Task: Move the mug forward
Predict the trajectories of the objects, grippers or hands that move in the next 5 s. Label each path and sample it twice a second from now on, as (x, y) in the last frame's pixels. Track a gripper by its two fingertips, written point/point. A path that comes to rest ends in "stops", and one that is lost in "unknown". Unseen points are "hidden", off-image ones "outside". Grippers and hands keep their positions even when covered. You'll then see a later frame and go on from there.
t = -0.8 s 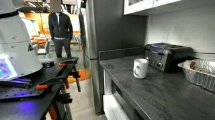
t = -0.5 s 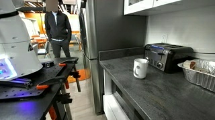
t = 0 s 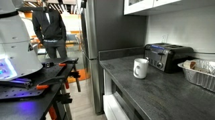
white mug: (141, 68) (141, 68) (141, 68) (141, 68) (141, 68) (141, 68) (141, 68) (141, 68) (140, 68) (137, 67) (134, 65)
gripper: (84, 8)/(85, 8) (98, 17)/(100, 15) (114, 34)/(118, 32) (118, 45)/(126, 43) (121, 51)/(131, 49) (127, 58)/(139, 57) (126, 61)/(138, 60) (129, 64)/(138, 64) (133, 66)/(135, 65) (133, 65)/(135, 65) (128, 63)/(130, 63)

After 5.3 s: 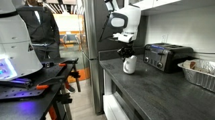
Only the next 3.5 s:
white mug: (130, 65) (126, 64) (123, 65) (121, 65) stops
gripper: (124, 62)/(126, 62) (119, 62)/(121, 62) (117, 63)/(118, 62) (115, 62)/(117, 62) (115, 64)/(116, 64) (113, 63)/(118, 62) (111, 56)/(121, 53) (112, 50)/(121, 47)

